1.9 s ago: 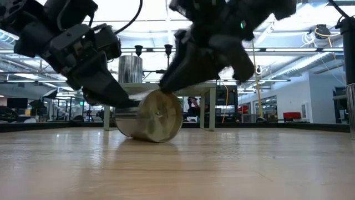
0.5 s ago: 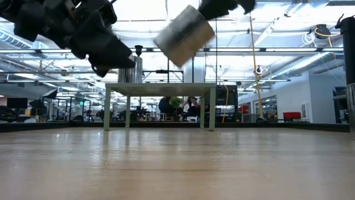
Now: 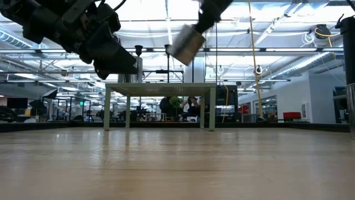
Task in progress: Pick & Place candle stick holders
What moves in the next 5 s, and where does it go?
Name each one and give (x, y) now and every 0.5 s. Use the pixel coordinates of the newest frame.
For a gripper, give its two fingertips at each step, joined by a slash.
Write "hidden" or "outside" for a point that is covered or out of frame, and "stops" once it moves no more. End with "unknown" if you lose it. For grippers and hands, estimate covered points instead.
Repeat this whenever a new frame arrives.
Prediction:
shiny metal cylindrical candle holder: (186, 44) (202, 66) (205, 69) (205, 69) (202, 69) (198, 69) stops
shiny metal cylindrical candle holder: (354, 112) (354, 112) (354, 112) (354, 112) (354, 112) (354, 112) (354, 112) (354, 111) (346, 104) (296, 81) (230, 91)
robot's left gripper: (139, 72)/(137, 64) (140, 74)/(139, 66) (139, 75)/(138, 67) (138, 77)/(137, 70) (139, 77)/(137, 69) (138, 77)/(137, 69) (138, 77)/(137, 69) (138, 78)/(136, 71) (138, 78)/(136, 71) (147, 26)/(138, 15) (161, 12)/(150, 1)
robot's right gripper: (193, 38)/(193, 38) (205, 60)/(205, 60) (198, 55)/(198, 55) (207, 39)/(207, 40) (219, 72)/(220, 71) (217, 67)/(218, 66) (279, 44)/(278, 53) outside outside (303, 28)/(303, 28) (247, 59)/(247, 59)

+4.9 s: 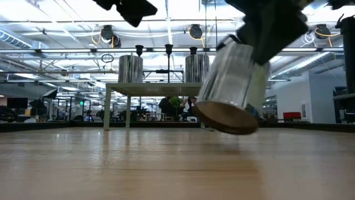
shiny metal cylindrical candle holder: (234, 88) (214, 102) (202, 112) (202, 112) (200, 112) (192, 112) (185, 105) (173, 64) (165, 47) (164, 65) (164, 69)
robot's left gripper: (157, 14)/(147, 3) (160, 16)/(151, 5) (157, 25)/(149, 15) (186, 53)/(181, 50) (193, 89)/(185, 91) (187, 94)/(186, 94) (183, 98)/(182, 98) (177, 56)/(177, 56) (167, 38)/(167, 38) (171, 61)/(171, 61) (167, 48)/(168, 46)
robot's right gripper: (258, 58)/(258, 58) (231, 87)/(231, 87) (214, 89)/(209, 89) (241, 43)/(236, 46) (255, 52)/(250, 54) (258, 59)/(254, 61) (258, 58)/(254, 60) (258, 58)/(254, 60) (247, 51)/(244, 53) (248, 54)/(245, 56) (247, 50)/(244, 53)

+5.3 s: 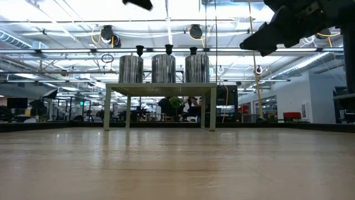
robot's left gripper: (152, 15)/(153, 13) (106, 5)/(106, 5) (88, 38)/(87, 37) (92, 52)/(89, 49) (86, 50)/(76, 44) (77, 43)/(61, 38) (81, 49)/(66, 42) (80, 47)/(63, 39) stops
robot's right gripper: (244, 41)/(241, 45) (253, 17)/(244, 28) (273, 10)/(262, 20) (292, 19)/(279, 28) (306, 18)/(292, 26) (305, 33)/(292, 40) (304, 40)/(291, 47) (302, 47)/(290, 54) stops

